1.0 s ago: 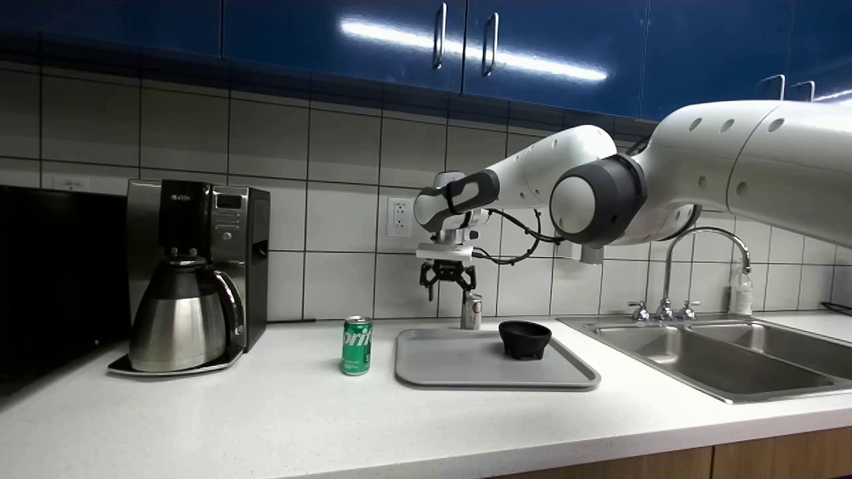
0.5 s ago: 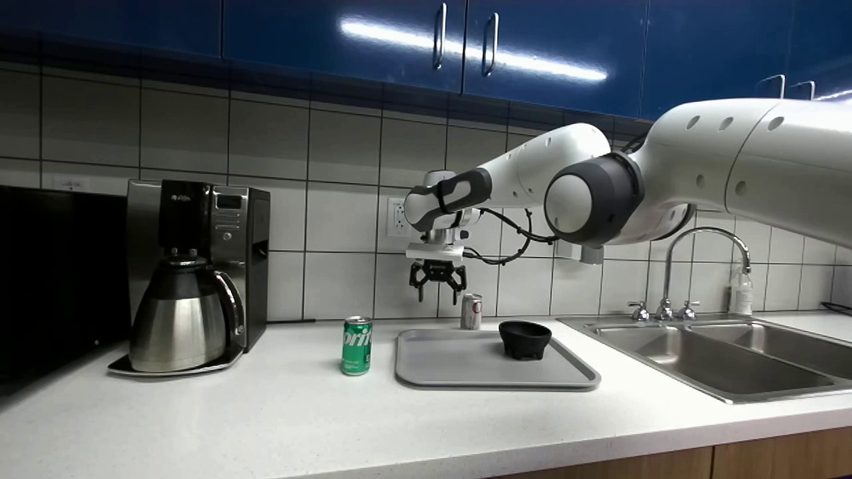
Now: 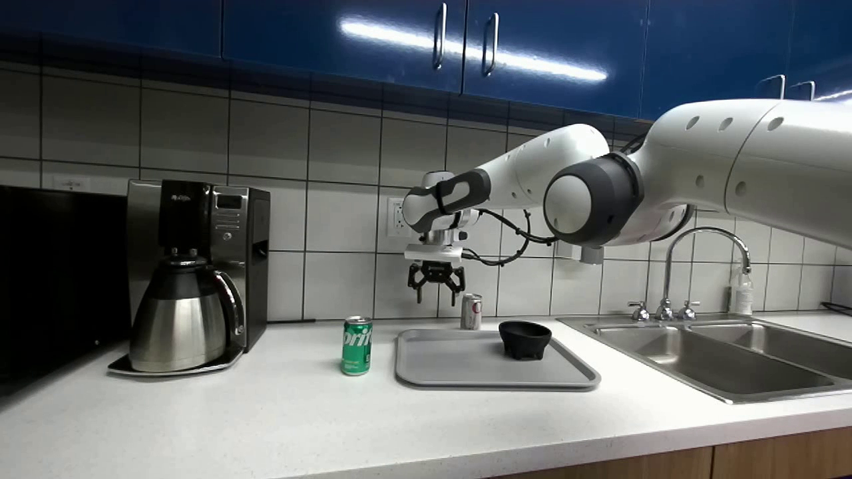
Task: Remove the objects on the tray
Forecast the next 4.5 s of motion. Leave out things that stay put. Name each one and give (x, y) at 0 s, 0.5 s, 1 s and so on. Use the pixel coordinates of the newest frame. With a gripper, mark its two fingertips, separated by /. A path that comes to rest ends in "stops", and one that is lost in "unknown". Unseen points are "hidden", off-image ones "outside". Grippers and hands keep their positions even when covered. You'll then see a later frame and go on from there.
gripper: (453, 305)/(421, 303) (446, 305)/(414, 303) (444, 307)/(413, 306) (445, 309)/(413, 309) (445, 310)/(412, 310) (440, 306)/(408, 306) (436, 308)/(403, 308) (442, 312)/(407, 312) (456, 319)/(419, 319) (465, 323)/(426, 324)

